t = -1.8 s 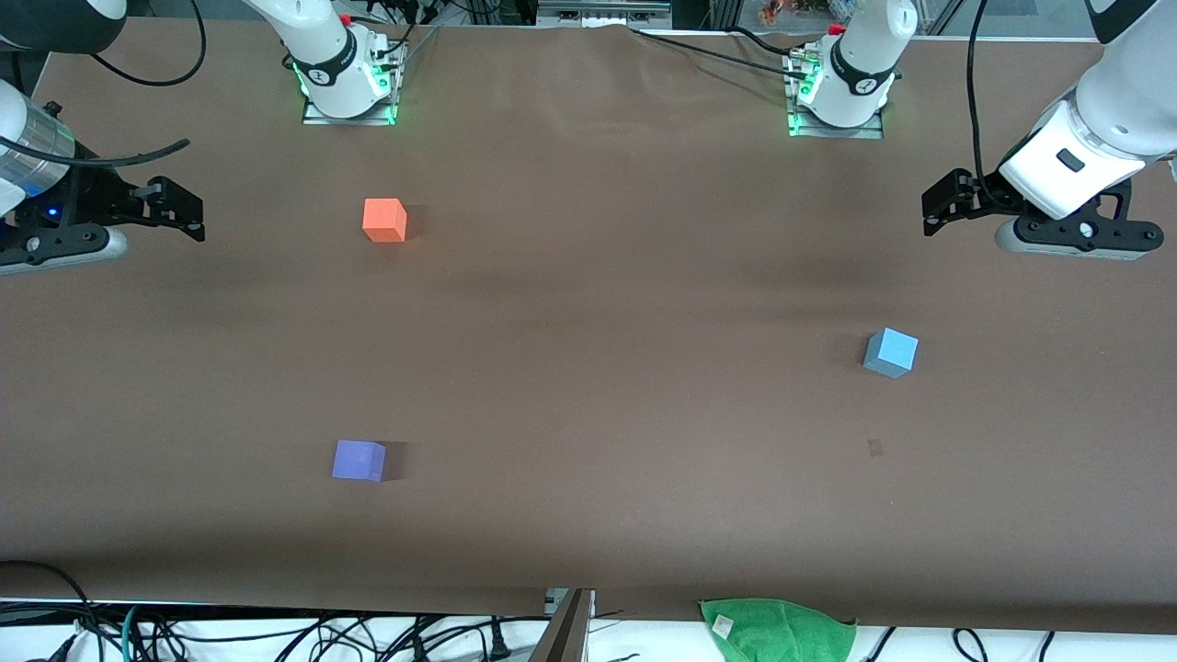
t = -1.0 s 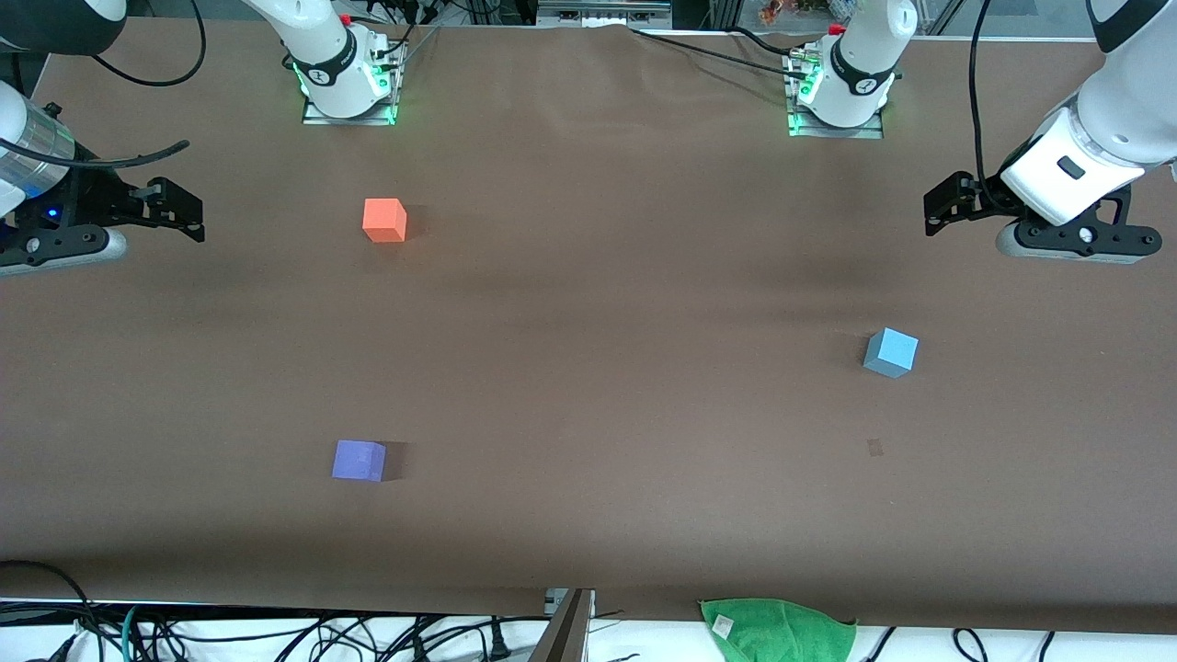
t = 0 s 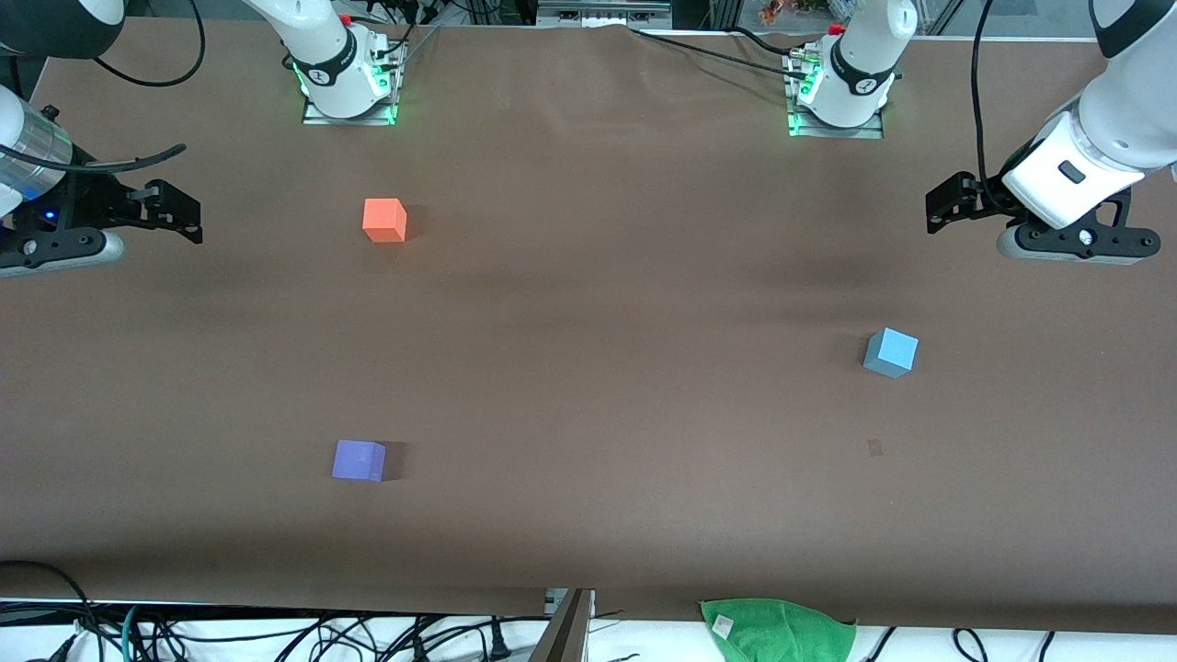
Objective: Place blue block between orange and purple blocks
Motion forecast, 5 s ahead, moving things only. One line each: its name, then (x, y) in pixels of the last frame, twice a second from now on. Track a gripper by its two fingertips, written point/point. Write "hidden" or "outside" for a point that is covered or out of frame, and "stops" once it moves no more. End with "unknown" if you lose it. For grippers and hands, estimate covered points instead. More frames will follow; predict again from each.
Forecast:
light blue block: (890, 353) (890, 353) (890, 353) (890, 353) (890, 353) (891, 355) (880, 352) (851, 342) hidden hidden hidden
robot's left gripper: (932, 225)/(1005, 230) (944, 228)/(1015, 243) (963, 264)/(1024, 293) (906, 330)/(956, 360) (880, 338)/(928, 361) (874, 342)/(921, 361) (881, 350)/(909, 362) (801, 324)/(833, 330) (638, 294)/(669, 295) (590, 297)/(619, 298) (586, 299)/(637, 300)

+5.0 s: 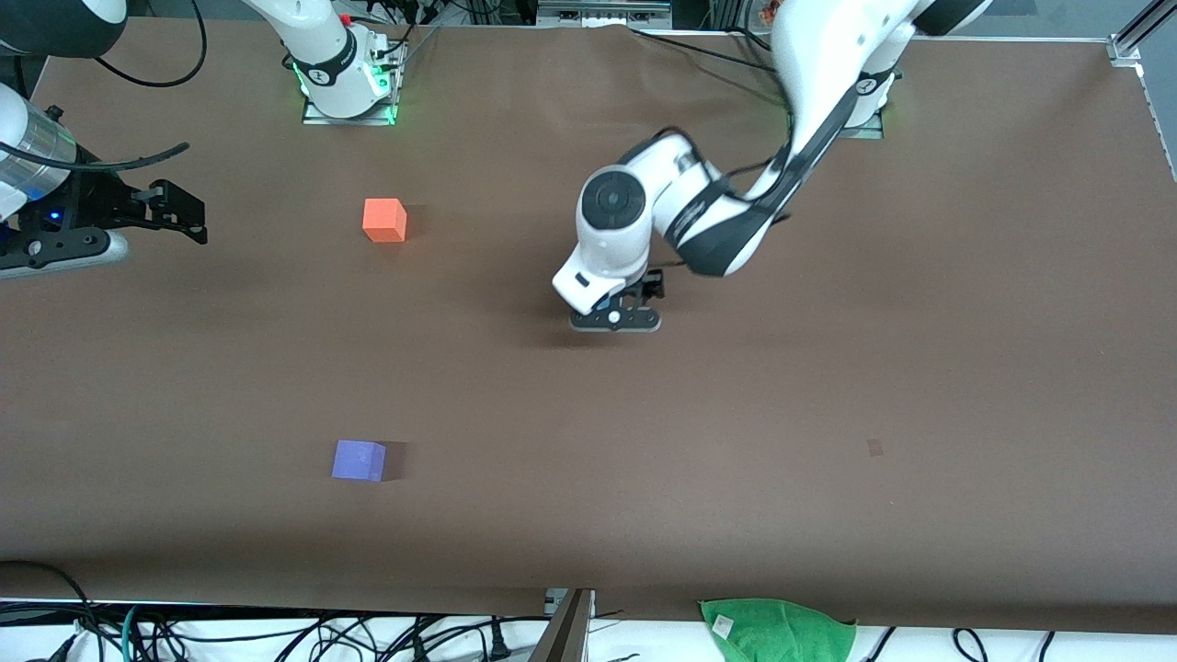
robot's left gripper: (590, 296)/(642, 296) (743, 284)/(810, 281) (914, 267)/(990, 269) (979, 266)/(1055, 270) (963, 226)/(1035, 222) (957, 222)/(1030, 219) stops
robot's right gripper: (126, 250)/(201, 238) (137, 258)/(210, 246) (188, 296)/(251, 286) (249, 301)/(312, 288) (407, 309)/(466, 307) (540, 297)/(592, 306) (565, 296)/(616, 305) (580, 295)/(628, 303) (579, 299)/(627, 306) (578, 302)/(625, 309) (588, 311)/(617, 316)

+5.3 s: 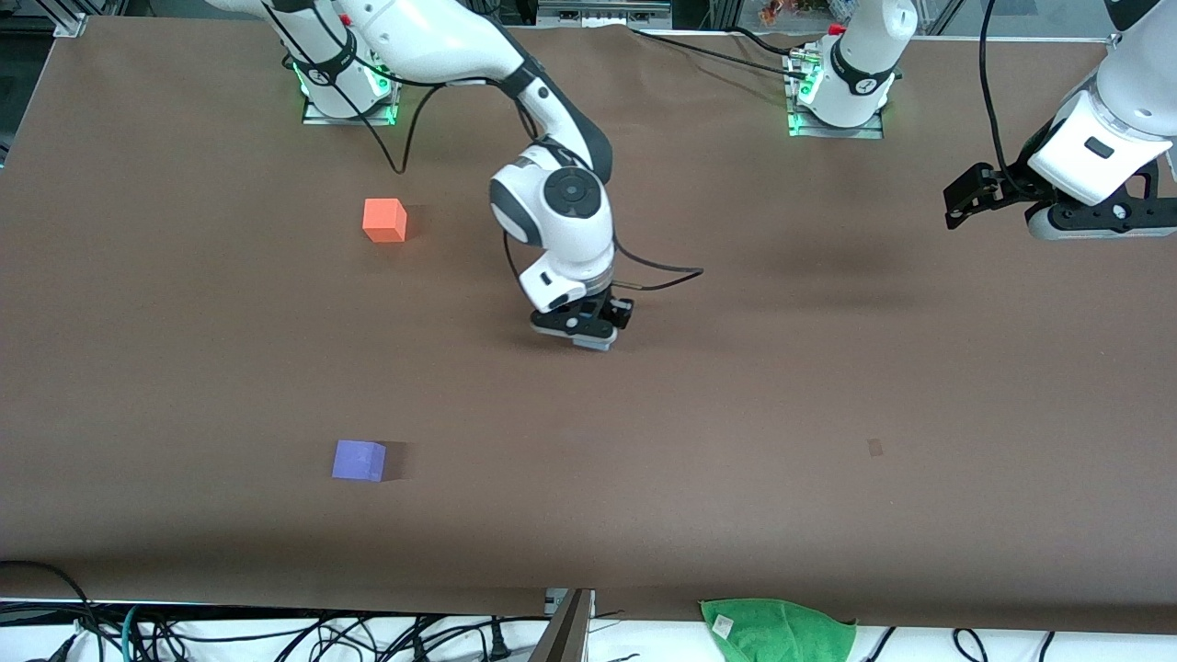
light blue block: (594, 327) (497, 341) (402, 347) (353, 345) (353, 343) (361, 336) (369, 333) stops
robot's right gripper: (575, 327)/(605, 332) (475, 338)/(509, 342) (376, 345)/(411, 347) (330, 352)/(362, 352) (335, 347)/(365, 347) (345, 340)/(374, 340) (350, 337)/(380, 336) (337, 340)/(388, 337) (289, 329)/(348, 322) (219, 320)/(284, 308) (207, 297)/(273, 286)

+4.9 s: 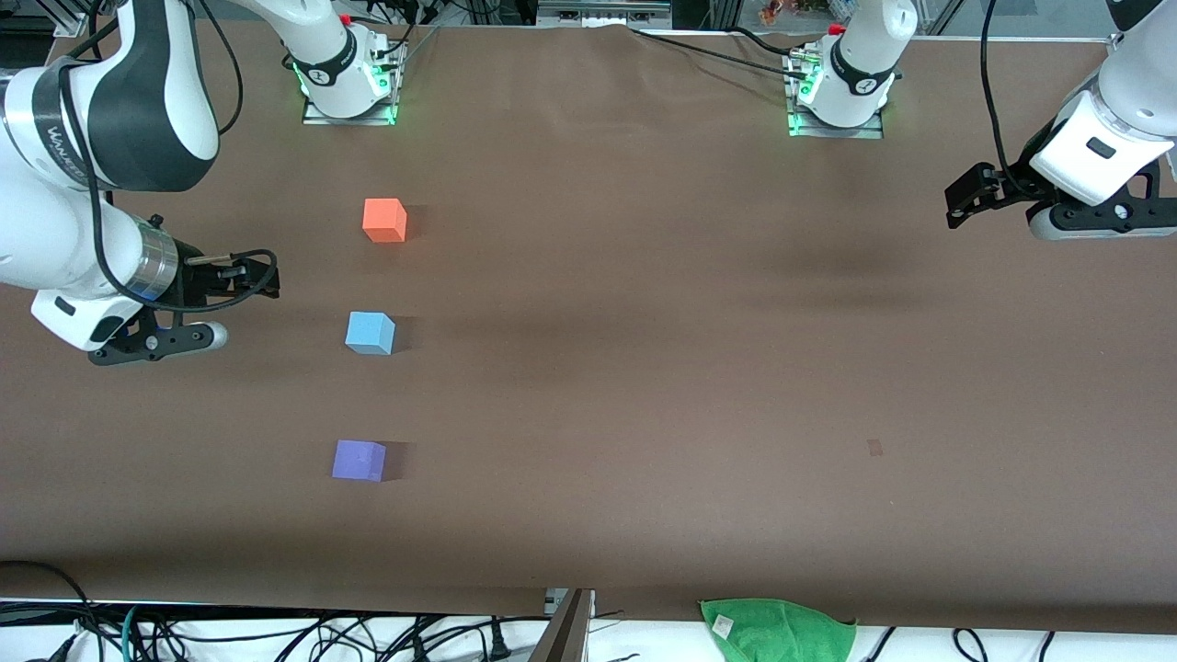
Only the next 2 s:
robot's right gripper: (207, 301)/(273, 290) (186, 284)/(258, 269) (100, 251)/(179, 239) (121, 247)/(197, 234) (129, 252)/(205, 239)

